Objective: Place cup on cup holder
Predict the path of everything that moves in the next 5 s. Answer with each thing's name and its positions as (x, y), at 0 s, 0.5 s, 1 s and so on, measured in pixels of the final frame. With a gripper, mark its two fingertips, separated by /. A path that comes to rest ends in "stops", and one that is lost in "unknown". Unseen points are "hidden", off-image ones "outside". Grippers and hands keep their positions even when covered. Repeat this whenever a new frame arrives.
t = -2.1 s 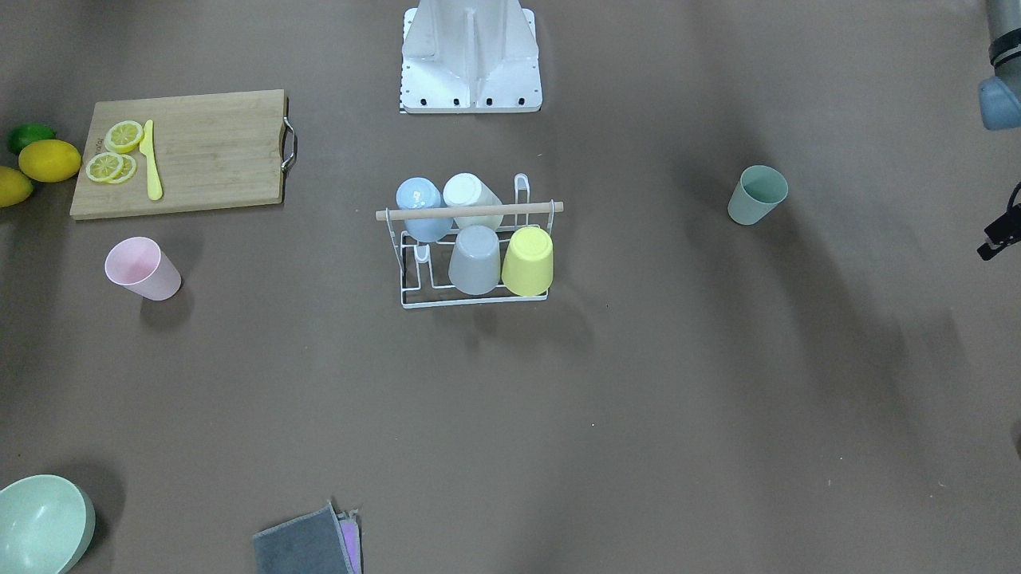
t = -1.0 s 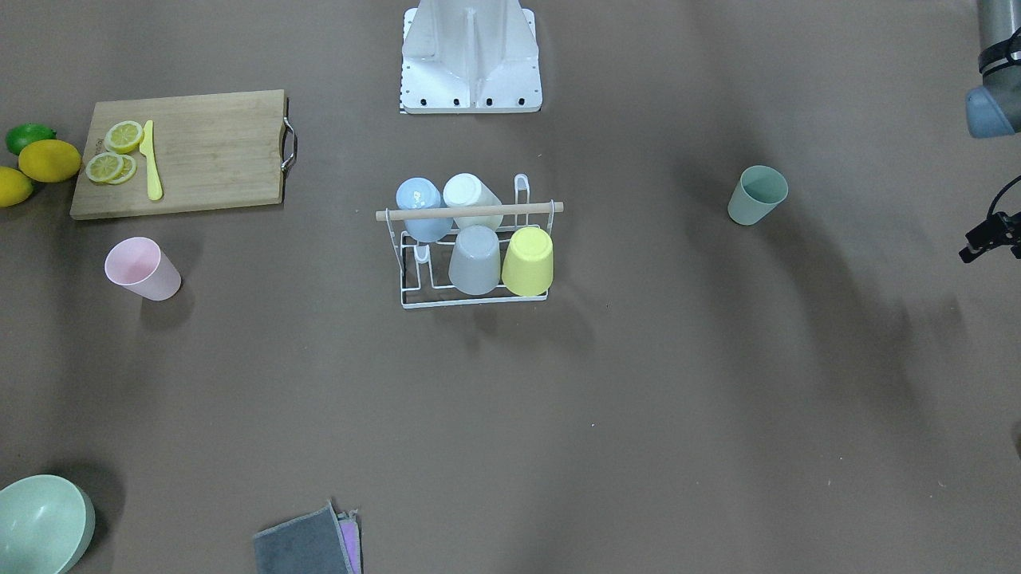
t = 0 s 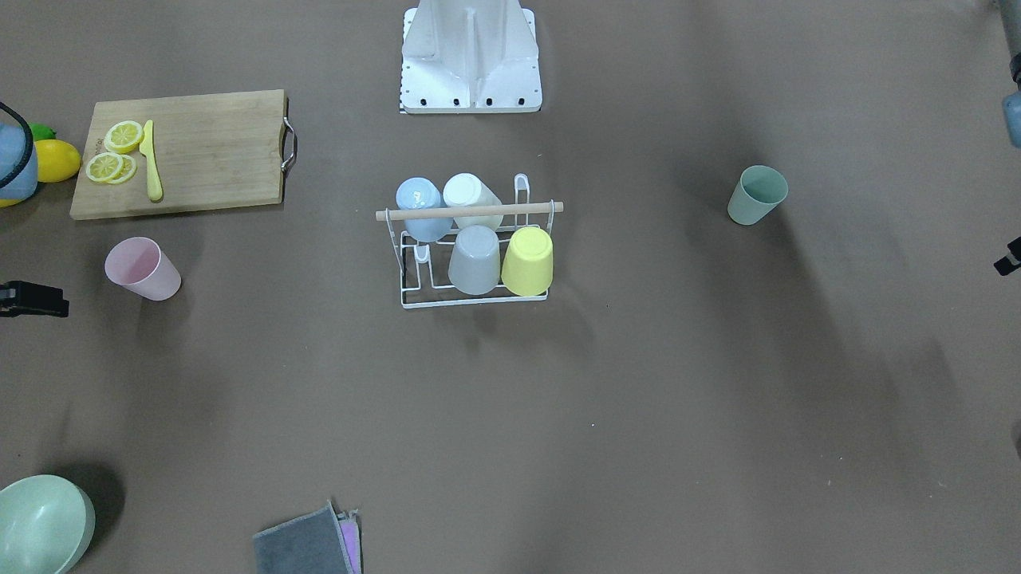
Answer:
robot's left gripper: outside/(998, 271) outside outside outside outside (1019, 300)/(952, 320) (971, 300)/(906, 318) (902, 289)/(842, 304) (861, 266)/(801, 278) (830, 252)/(773, 257) (818, 225)/(763, 228)
robot's right gripper: (62, 310)/outside (102, 330)/(32, 335) (136, 329)/(68, 333) (149, 316)/(87, 323) (167, 305)/(108, 308) (170, 291)/(113, 293) (176, 282)/(120, 284) (181, 278)/(126, 279) (180, 274)/(131, 275) (176, 274)/(135, 274) (160, 284)/(119, 287)

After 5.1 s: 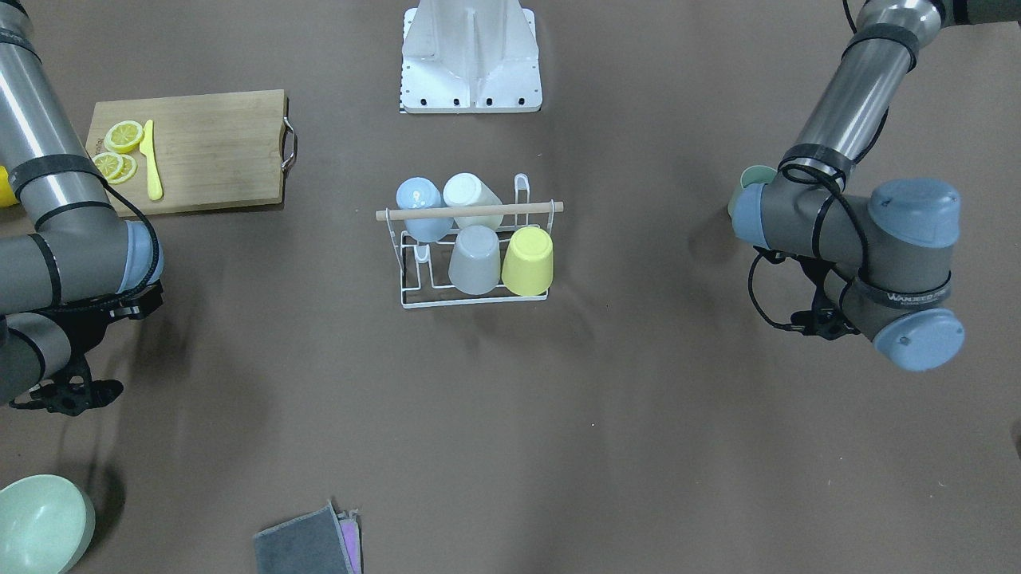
pink cup: hidden hidden hidden (185, 301) (198, 289) (217, 281) (247, 282) (280, 278) (319, 267) (357, 258) (394, 249)
mint green cup: (758, 195) hidden hidden hidden hidden hidden hidden (932, 275) (992, 332) (1010, 383) (1015, 431)
robot's left gripper: (816, 223)/(762, 225) (808, 219)/(754, 221) (796, 211)/(744, 212) (792, 196)/(742, 197) (767, 187)/(727, 192) (775, 192)/(739, 198) (864, 224)/(826, 235) (949, 277)/(912, 288) (1017, 333)/(977, 344) outside outside
robot's right gripper: (158, 285)/(116, 291) (166, 296)/(131, 311) (191, 308)/(166, 334) (218, 291)/(205, 324) (230, 259)/(238, 305) (223, 246)/(244, 303) (244, 240)/(262, 295) (292, 241)/(306, 289) (329, 230)/(342, 274) (372, 216)/(387, 256) (405, 213)/(422, 249)

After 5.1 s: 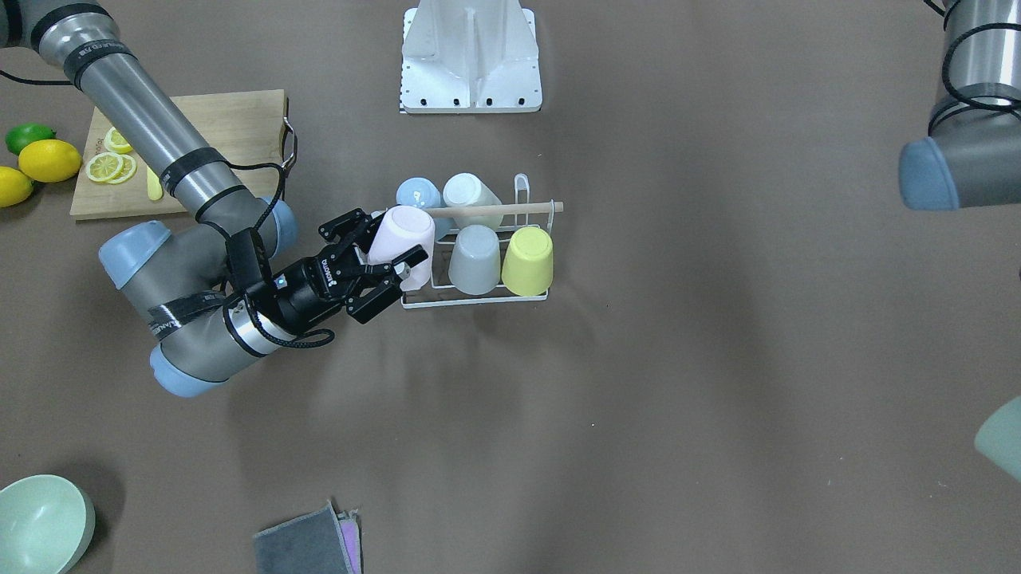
pink cup: (400, 247) (408, 249) (416, 252) (421, 254) stops
mint green cup: (1016, 440) (883, 353) (749, 266) (639, 198) (597, 186) (555, 175) (535, 171) (537, 174) (539, 177) (531, 188) (523, 198)
robot's left gripper: outside (1019, 335)/(962, 298) (738, 240)/(679, 207) (624, 194)/(571, 170) (579, 169)/(530, 147) (558, 182)/(511, 163) (552, 185)/(505, 166) (554, 192)/(508, 175) (561, 194)/(512, 178) (581, 189)/(516, 172) (658, 187)/(579, 170)
robot's right gripper: (408, 211)/(426, 247) (422, 204)/(441, 239) (422, 203)/(441, 238) (411, 201)/(437, 250) (384, 211)/(406, 266) (324, 213)/(349, 281) (228, 251)/(258, 325) (209, 267)/(231, 315) (251, 257)/(235, 256) (221, 227)/(174, 219) (167, 238)/(106, 250)

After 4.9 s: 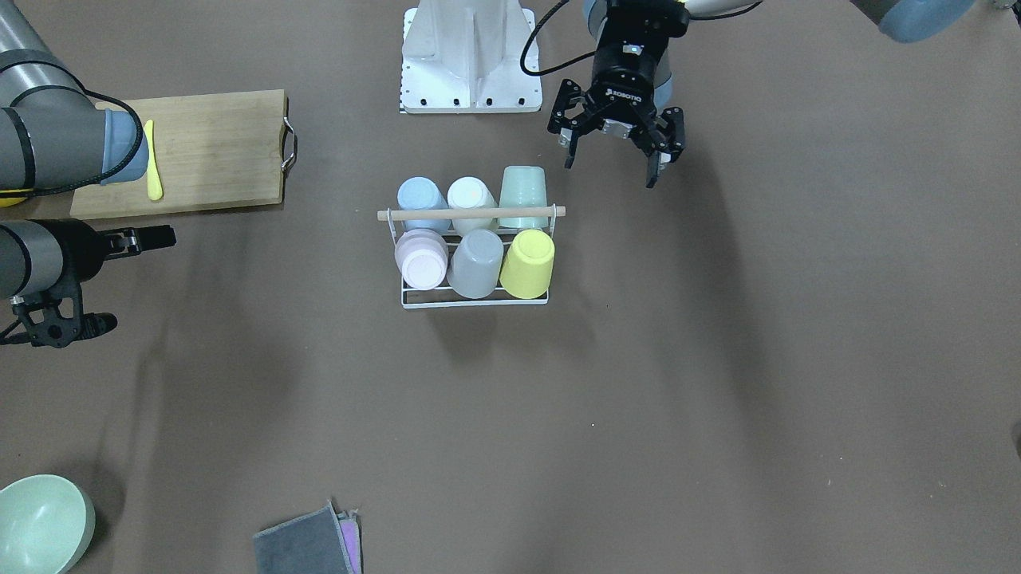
robot's left gripper: (646, 184)/(570, 166) (864, 220)/(759, 214) outside/(972, 288) outside outside outside/(1019, 318) outside outside outside outside outside
robot's right gripper: (173, 235)/(113, 244) (136, 256)/(75, 281) (106, 255)/(49, 274) (58, 236)/(2, 249) outside outside outside outside stops

